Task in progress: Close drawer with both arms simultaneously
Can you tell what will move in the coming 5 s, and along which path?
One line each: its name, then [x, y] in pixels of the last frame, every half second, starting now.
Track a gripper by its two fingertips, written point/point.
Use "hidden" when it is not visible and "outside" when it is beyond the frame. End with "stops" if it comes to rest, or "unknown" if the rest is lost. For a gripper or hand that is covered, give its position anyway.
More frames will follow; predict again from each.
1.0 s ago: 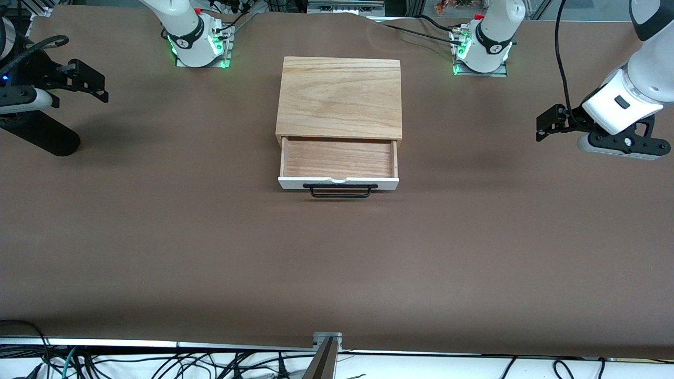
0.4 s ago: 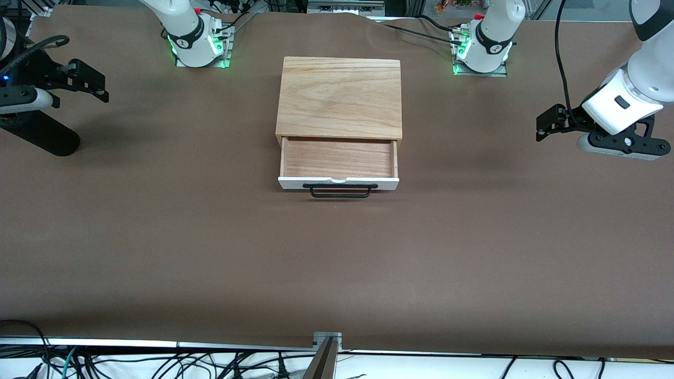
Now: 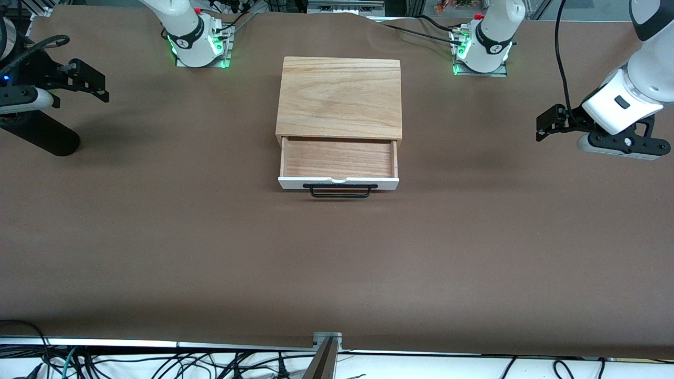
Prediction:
white-fronted wooden drawer: [339, 152] [339, 152] [339, 152] [339, 152] [339, 152] [339, 152] [339, 152] [339, 152] [339, 151] [339, 148] [339, 137]
robot's left gripper: [538, 137]/[579, 143] [538, 137]/[579, 143] [538, 137]/[579, 143] [538, 137]/[579, 143] [537, 138]/[579, 143] [482, 145]/[515, 155] [401, 180]/[430, 191] [360, 193]/[387, 204] [358, 191]/[384, 201] [359, 189]/[385, 199] [358, 179]/[384, 189]
robot's right gripper: [61, 104]/[105, 99] [61, 104]/[105, 99] [61, 104]/[106, 98] [62, 103]/[106, 98] [71, 107]/[115, 101] [158, 147]/[192, 137] [248, 178]/[274, 169] [269, 196]/[291, 191] [288, 194]/[311, 189] [294, 188]/[317, 183] [296, 177]/[319, 172]

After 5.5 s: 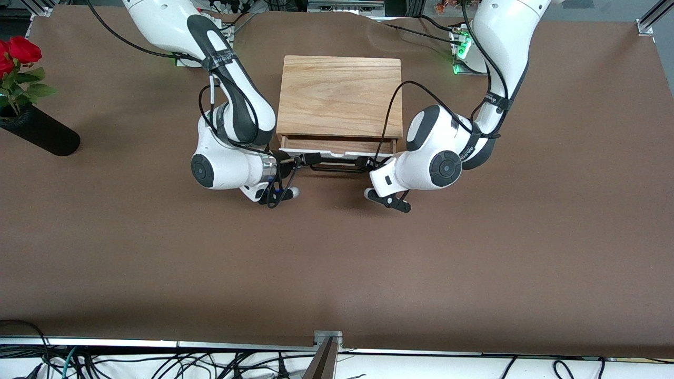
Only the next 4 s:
white-fronted wooden drawer: [339, 125] [339, 111] stops
robot's left gripper: [359, 165]/[384, 176] [359, 146]/[384, 157] [359, 145]/[383, 156] [361, 135]/[385, 148] [369, 143]/[395, 158] [443, 172]/[477, 185] [512, 163]/[555, 173] [533, 139]/[576, 146] [535, 136]/[578, 143]
robot's right gripper: [297, 165]/[320, 159] [299, 149]/[321, 142] [287, 151]/[310, 143] [205, 170]/[233, 163] [152, 184]/[187, 177] [111, 163]/[151, 157] [83, 123]/[124, 115] [79, 125]/[121, 118] [74, 125]/[117, 119]

